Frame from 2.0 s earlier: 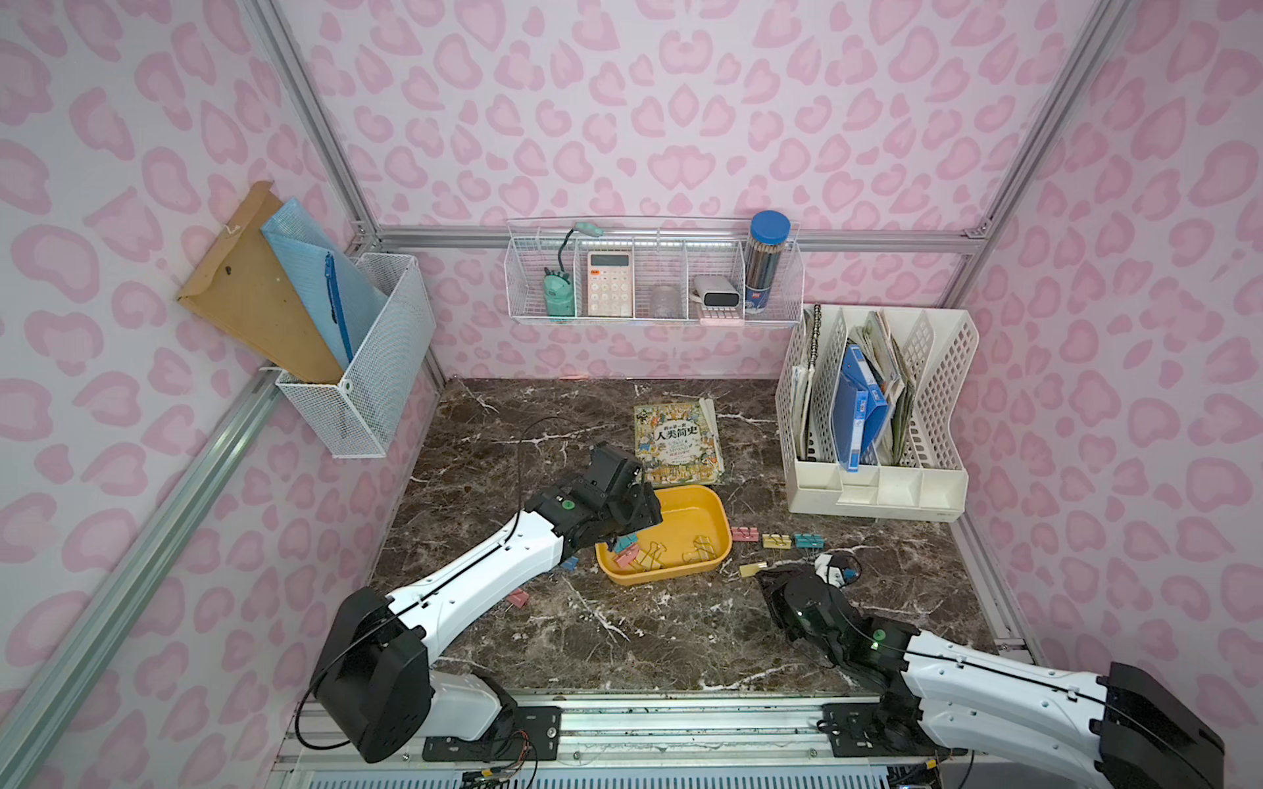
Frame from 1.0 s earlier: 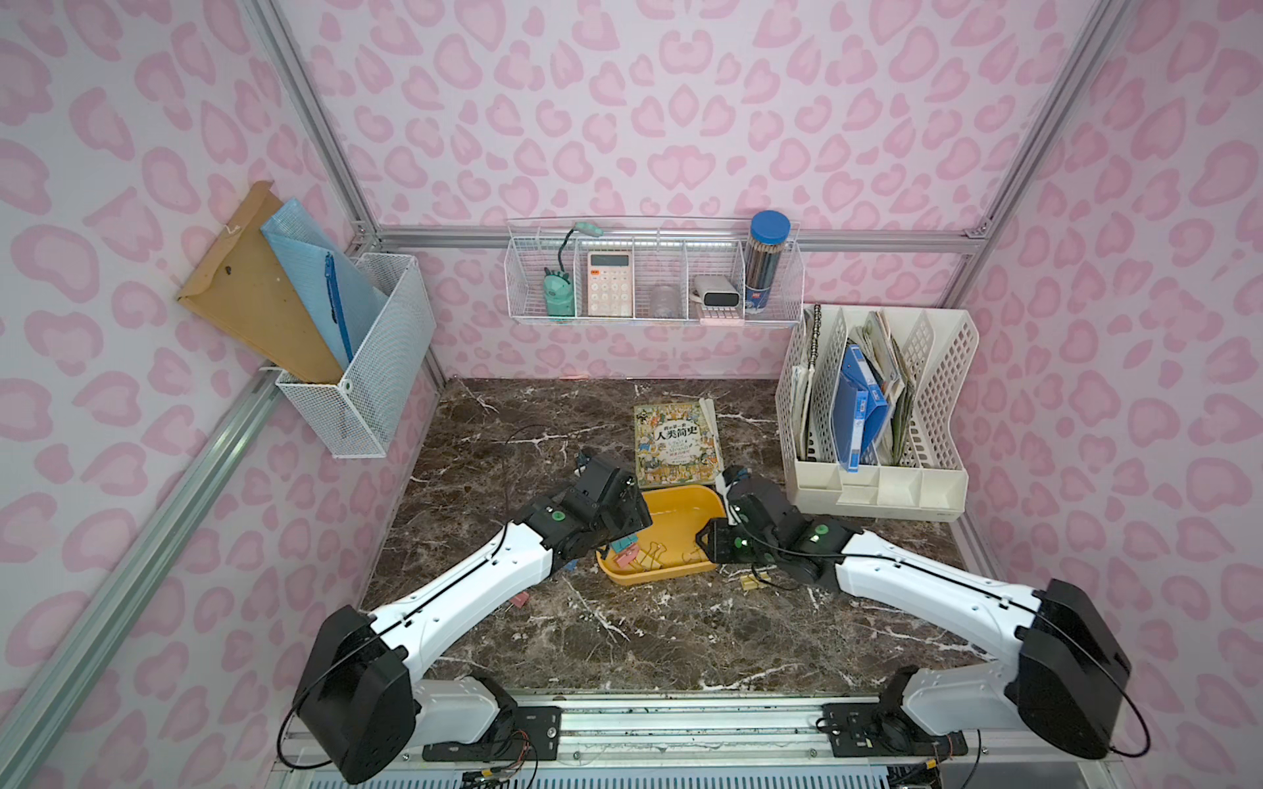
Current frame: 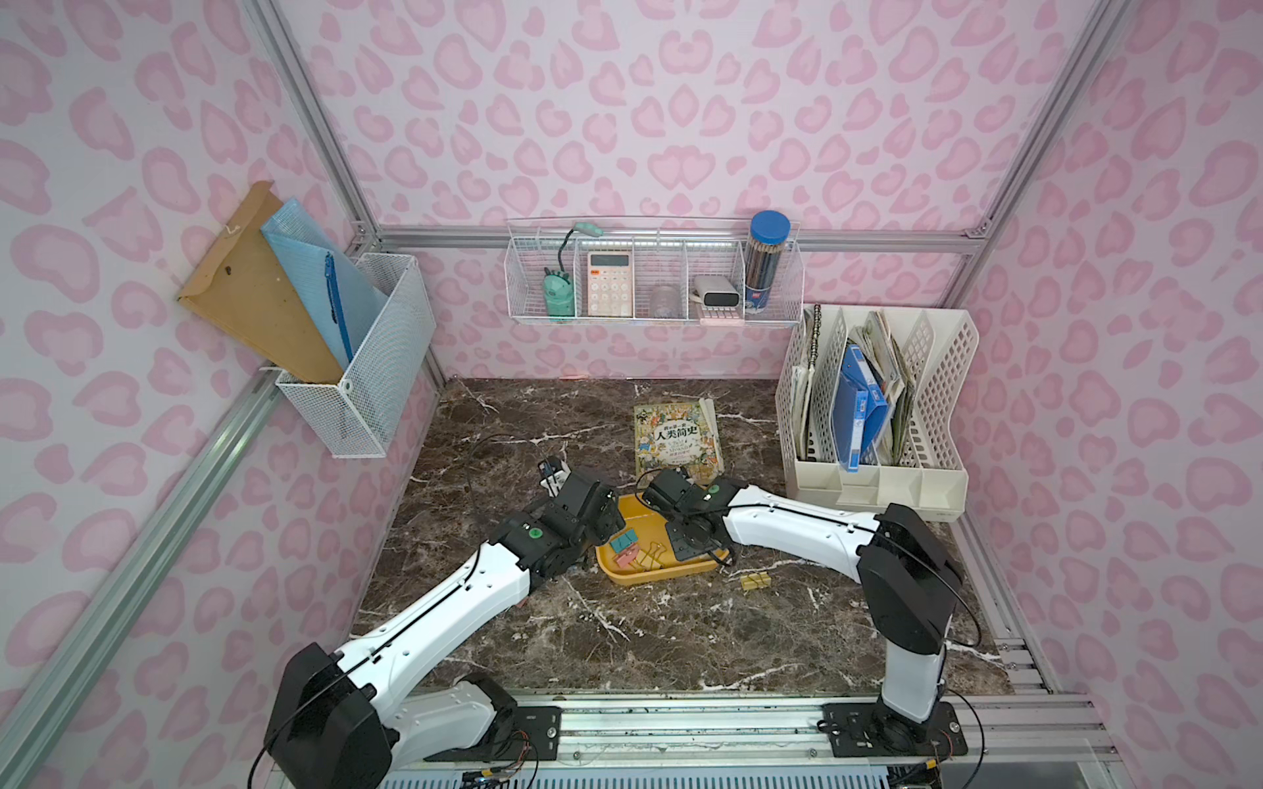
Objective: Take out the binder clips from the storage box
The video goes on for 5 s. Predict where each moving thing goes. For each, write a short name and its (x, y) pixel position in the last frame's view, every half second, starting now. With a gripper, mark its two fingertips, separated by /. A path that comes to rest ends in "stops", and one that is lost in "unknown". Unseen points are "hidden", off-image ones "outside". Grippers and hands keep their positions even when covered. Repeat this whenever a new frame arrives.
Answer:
yellow binder clip: hidden hidden (795, 556) (793, 565) (792, 571) stops
left gripper: (608, 511)/(622, 525) (643, 508)/(654, 526) (678, 505)/(686, 526) (699, 505)/(707, 527) stops
right gripper: (681, 554)/(693, 548) (735, 561)/(745, 553) (788, 567)/(797, 557) (799, 574)/(805, 564) (799, 577)/(805, 567) (799, 578)/(805, 568) (797, 586)/(803, 576) (801, 590)/(807, 578) (807, 587)/(813, 572) (800, 585)/(805, 572) (795, 580)/(801, 570)

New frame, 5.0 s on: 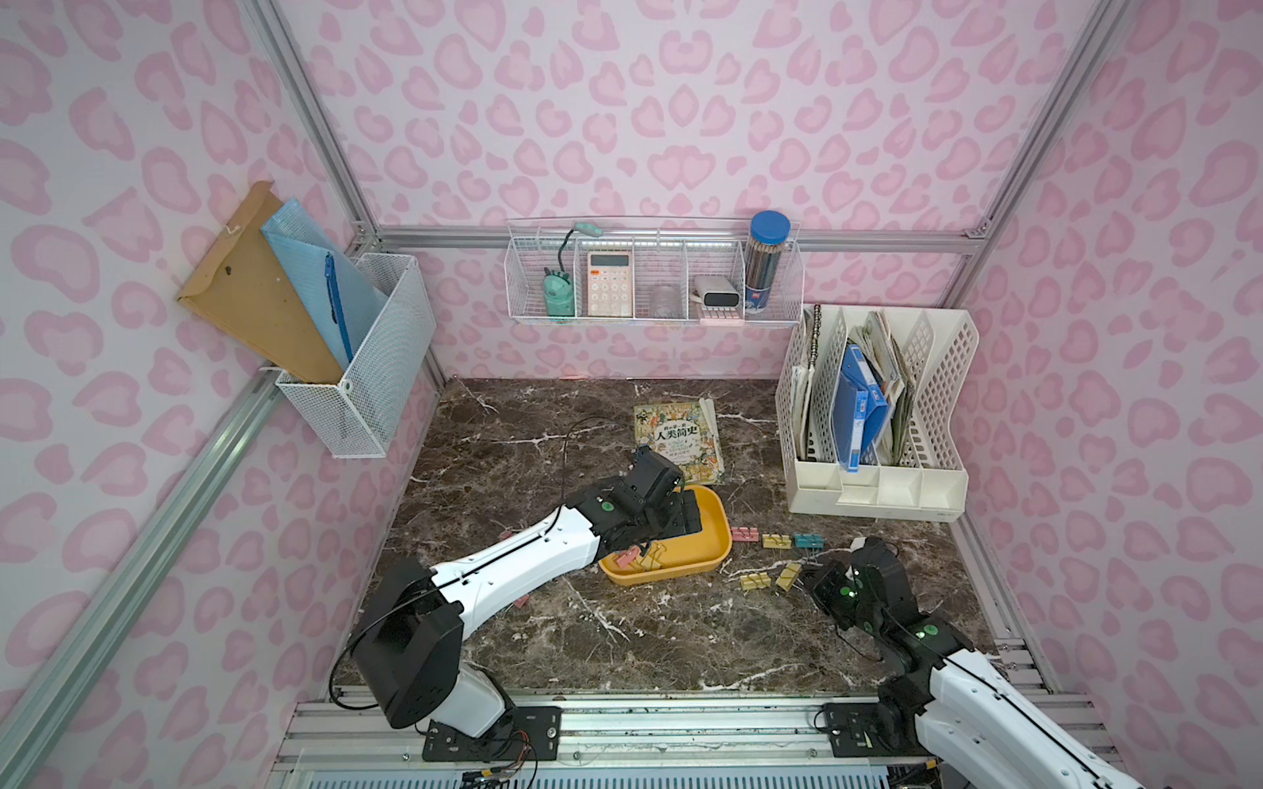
left gripper: (691, 509)/(699, 531) (687, 510)/(695, 531) (685, 511)/(693, 531) (685, 510)/(693, 529) (685, 509)/(693, 529) (659, 528)/(676, 530) (628, 525)/(649, 522) (619, 525)/(643, 521) stops
right gripper: (795, 580)/(801, 570) (802, 584)/(808, 574) (803, 586)/(809, 576) (799, 583)/(804, 572) (800, 582)/(803, 567) (776, 551)/(779, 535) (732, 541)/(738, 527) (706, 543)/(714, 529) stops

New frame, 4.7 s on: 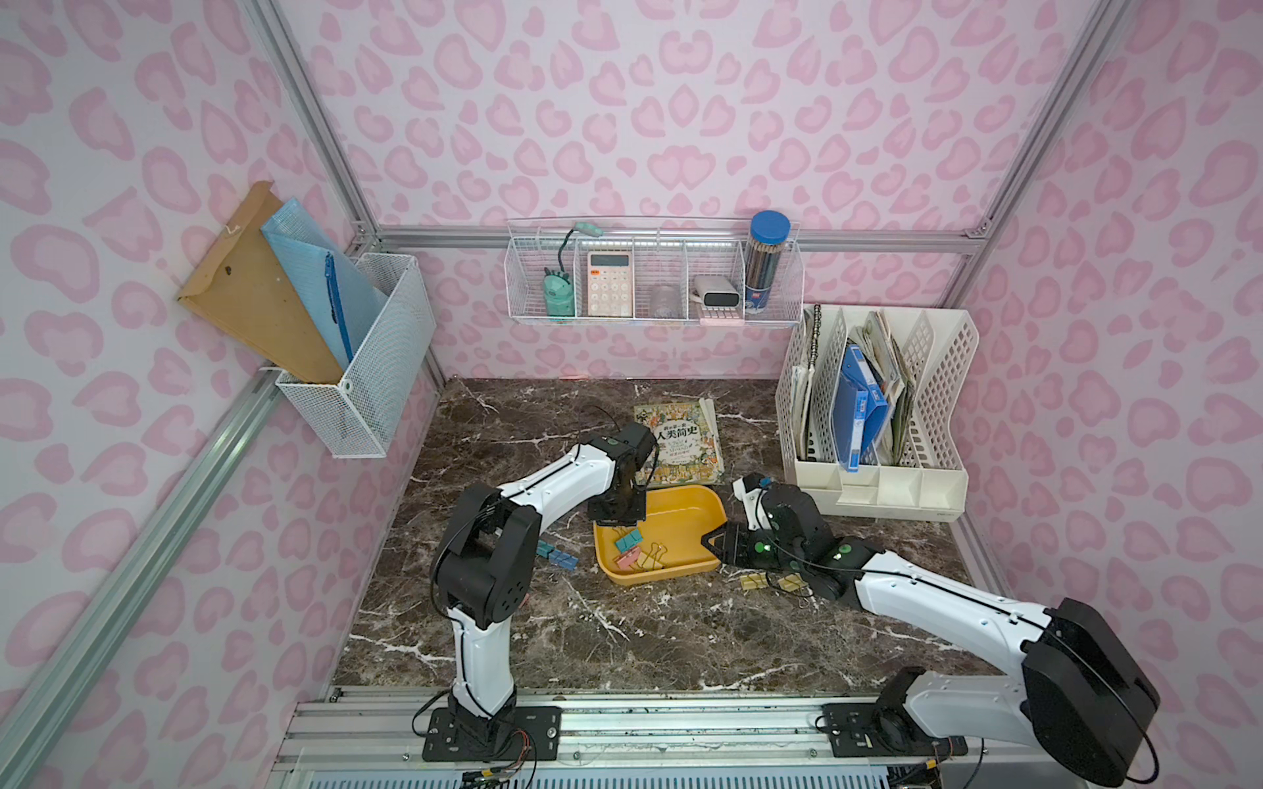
teal binder clip: (628, 540) (629, 533) (618, 533) (562, 562) hidden hidden hidden hidden (547, 598) stops
left gripper: (622, 529)/(635, 529) (623, 522)/(635, 521) (611, 524)/(622, 524) (547, 560)/(556, 570) (545, 588)/(555, 596) (546, 589)/(557, 597) (545, 590)/(558, 598) (544, 583)/(559, 591) (549, 565)/(564, 573) (555, 549)/(571, 559) (562, 543)/(577, 554)
right gripper: (701, 542)/(708, 531) (698, 540)/(706, 528) (693, 540)/(699, 528) (673, 550)/(669, 533) (695, 543)/(690, 527) (678, 547)/(672, 532) (665, 551)/(659, 535) (660, 553)/(654, 538) (655, 555)/(651, 542) (653, 555)/(650, 544) (666, 551)/(662, 541)

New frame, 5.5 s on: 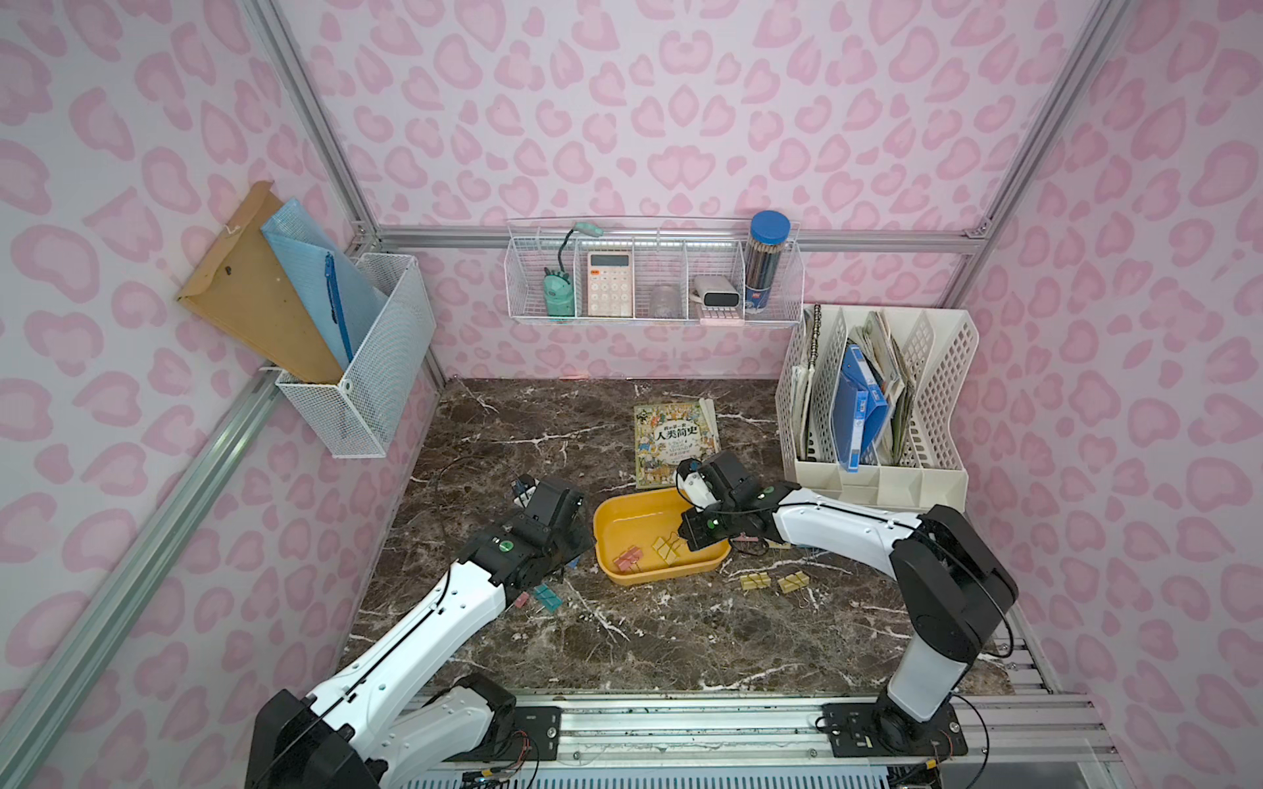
yellow binder clip: (667, 546) (665, 548) (687, 517) (838, 532) (841, 553) (826, 569) stops
left gripper: (574, 537)/(588, 548) (580, 535)/(594, 546) (606, 515)/(618, 529) (698, 507)/(705, 529) (712, 512)/(716, 532) (707, 513)/(713, 533) (703, 513)/(709, 533) (663, 539)/(681, 539) (625, 557)/(644, 557) (622, 563)/(634, 563) (624, 550)/(635, 550)
right gripper: (681, 544)/(677, 533) (673, 546)/(669, 537) (699, 521)/(695, 511) (841, 547)/(848, 533) (847, 563)/(855, 551) (836, 579)/(842, 567) (839, 583)/(847, 568) (836, 568)/(842, 552) (779, 540)/(783, 524) (760, 537)/(765, 523) (758, 537)/(764, 523)

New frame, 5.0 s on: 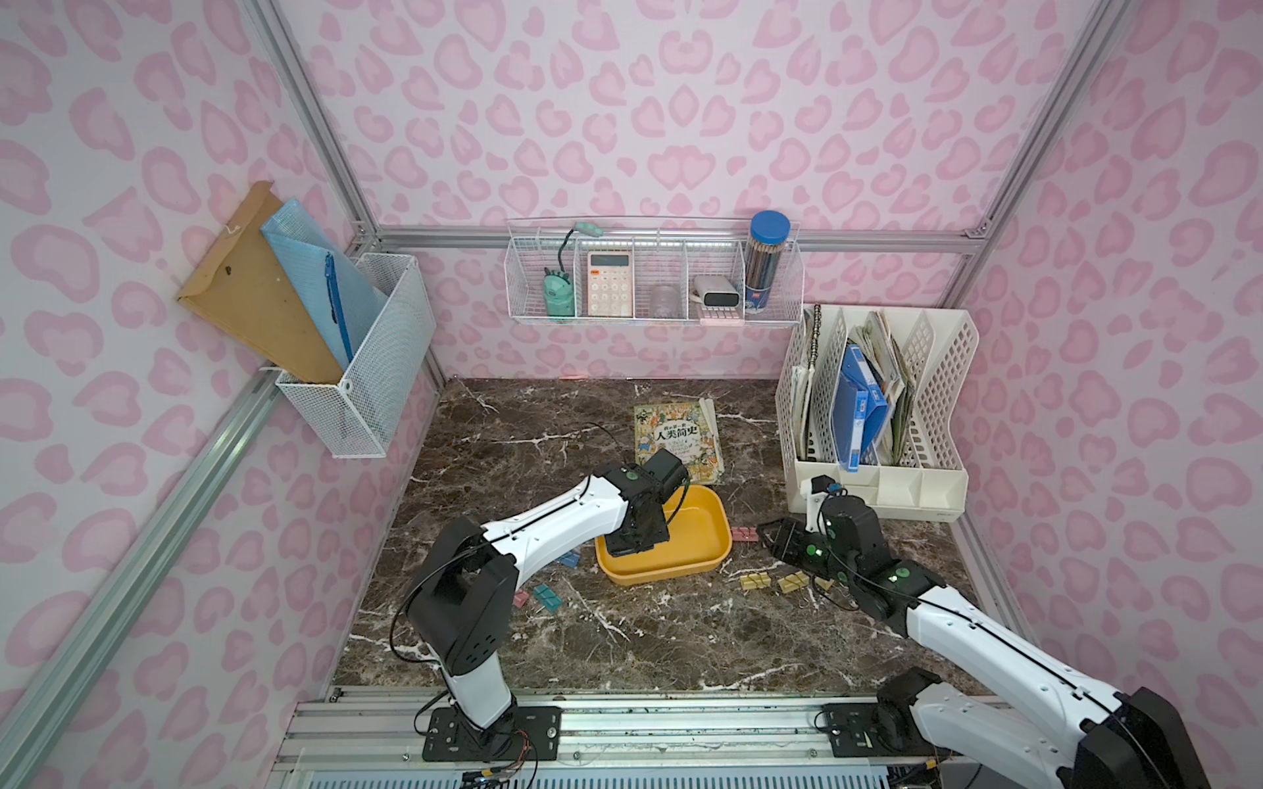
pink binder clip: hidden hidden (590, 572) (594, 598) (588, 606) stops
left gripper: (624, 550)/(635, 550) (624, 554)/(635, 558) (578, 572)/(586, 580) (582, 596)/(590, 604) (575, 597)/(585, 609) (567, 587)/(580, 602) (555, 554)/(572, 565) (538, 524)/(557, 533) (520, 508)/(546, 515) (507, 499)/(543, 505) (480, 507)/(539, 507)
right gripper: (758, 537)/(764, 523) (740, 533)/(740, 517) (720, 537)/(718, 519) (722, 521)/(730, 513) (715, 522)/(723, 514) (714, 531)/(722, 521) (722, 546)/(728, 534) (723, 541)/(729, 529) (763, 534)/(774, 515) (868, 531)/(892, 499) (860, 533)/(878, 501)

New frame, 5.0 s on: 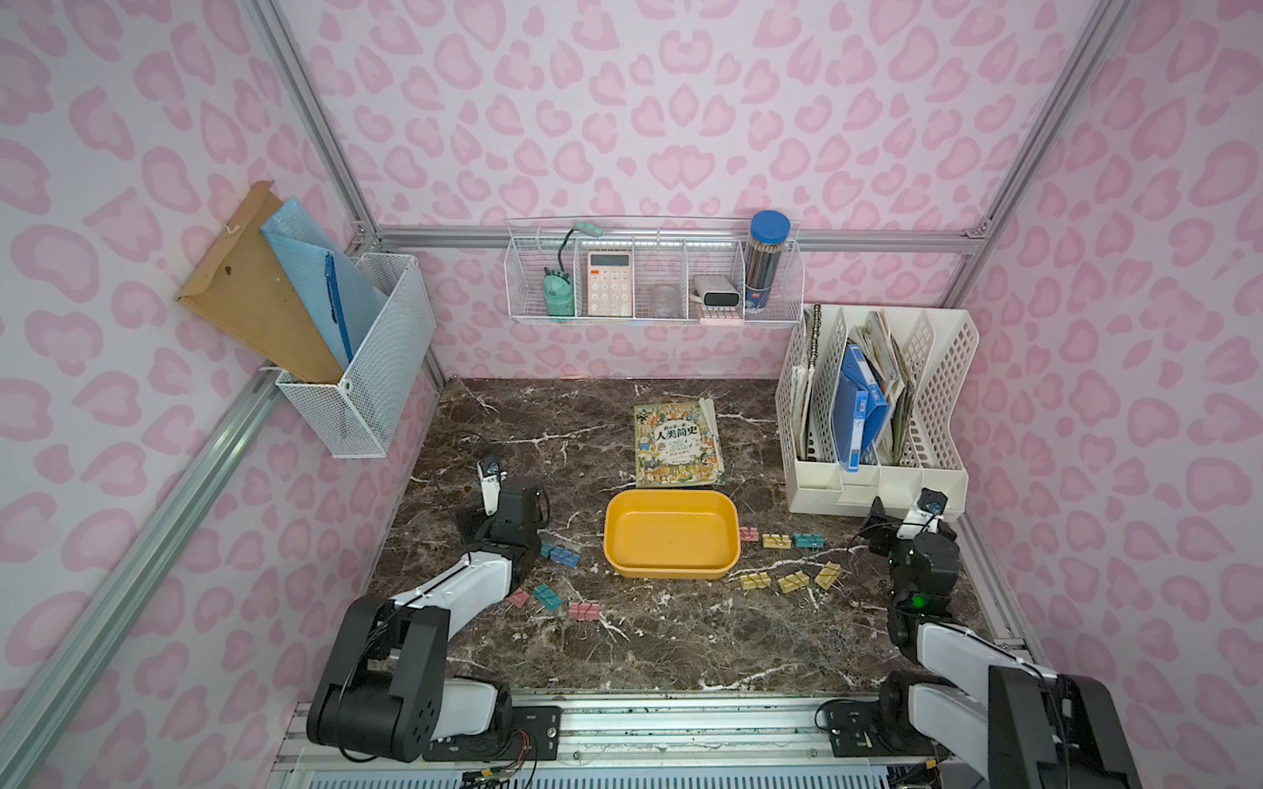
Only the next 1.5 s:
left gripper: (480, 507)/(539, 507) (454, 517)/(525, 499) (450, 512)/(521, 492) (448, 509)/(519, 487)
right gripper: (860, 533)/(878, 501) (829, 529)/(833, 499) (832, 518)/(842, 486) (835, 511)/(849, 477)

